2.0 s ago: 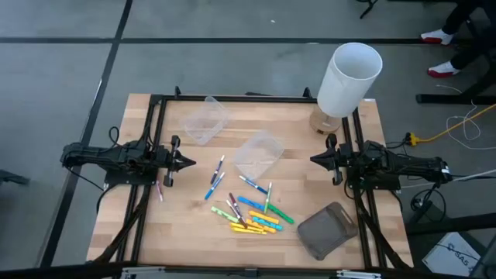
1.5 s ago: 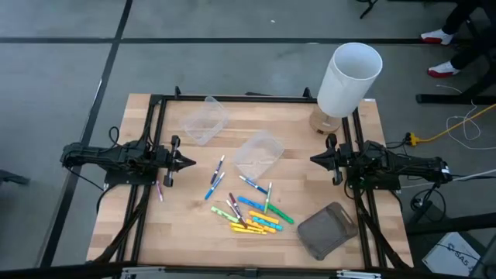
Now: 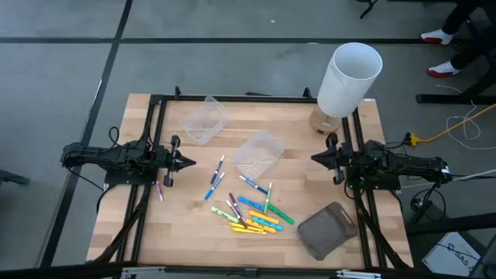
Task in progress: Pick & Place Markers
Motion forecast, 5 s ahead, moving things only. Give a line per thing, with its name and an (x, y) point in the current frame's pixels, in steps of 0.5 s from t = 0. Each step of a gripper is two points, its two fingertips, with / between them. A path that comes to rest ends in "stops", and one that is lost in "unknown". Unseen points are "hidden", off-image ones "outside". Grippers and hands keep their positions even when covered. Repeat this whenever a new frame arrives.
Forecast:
robot's right gripper: (311, 159)/(311, 158) (319, 152)/(318, 151) (336, 145)/(335, 144) (355, 131)/(355, 130) (372, 121)/(372, 120) (354, 115)/(354, 114) (335, 118)/(335, 117) (305, 132)/(304, 130) (289, 138)/(289, 137) (275, 148)/(274, 147) (264, 154)/(264, 153)

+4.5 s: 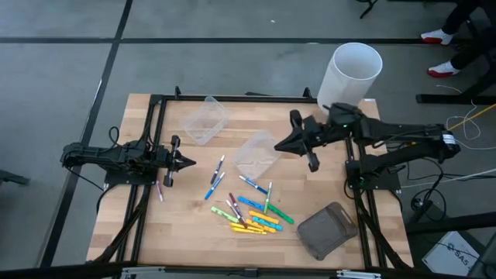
robot's right gripper: (275, 148)/(274, 147) (264, 154)/(264, 153) (268, 167)/(268, 166) (273, 184)/(273, 183) (274, 193)/(274, 193) (274, 205)/(275, 205) (275, 211)/(276, 210) (282, 208)/(282, 207) (281, 208)/(282, 207) (283, 214)/(284, 213) (279, 217)/(279, 216)

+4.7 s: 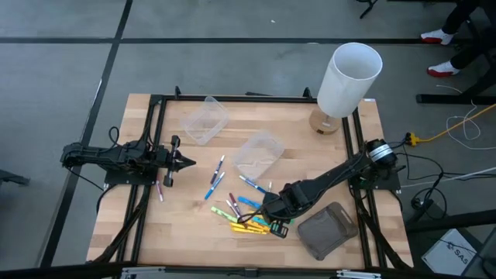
robot's right gripper: (279, 216)/(279, 215) (281, 217)/(282, 214) (279, 220)/(284, 209) (278, 218)/(283, 208) (278, 218)/(282, 208) (280, 218)/(285, 208) (280, 216)/(283, 209) (281, 215)/(282, 212) (282, 215)/(283, 212) (279, 212)/(280, 209) (282, 207)/(283, 204)

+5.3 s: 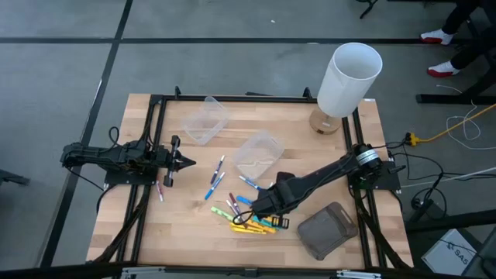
robot's right gripper: (281, 203)/(281, 199) (281, 195)/(282, 192) (294, 196)/(293, 193) (299, 201)/(299, 197) (321, 204)/(320, 200) (325, 217)/(323, 213) (326, 225)/(324, 222) (327, 223)/(325, 219) (327, 225)/(325, 221) stops

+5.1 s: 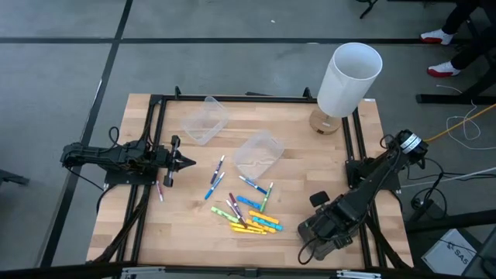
robot's right gripper: (325, 227)/(322, 220) (312, 219)/(308, 212) (291, 214)/(289, 206) (280, 209)/(281, 202) (269, 213)/(270, 206) (269, 216)/(271, 209) (270, 217)/(272, 210) stops

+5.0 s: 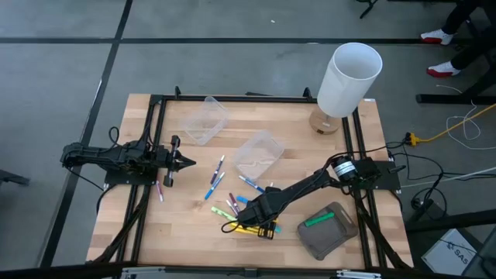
robot's right gripper: (269, 220)/(271, 210) (269, 219)/(270, 212) (270, 218)/(270, 215) (269, 218)/(270, 215) (267, 219)/(268, 216) (267, 218)/(268, 215) (269, 213)/(270, 210) (271, 209)/(271, 206) (270, 206)/(270, 202) (276, 204)/(276, 200) (298, 196)/(298, 192)

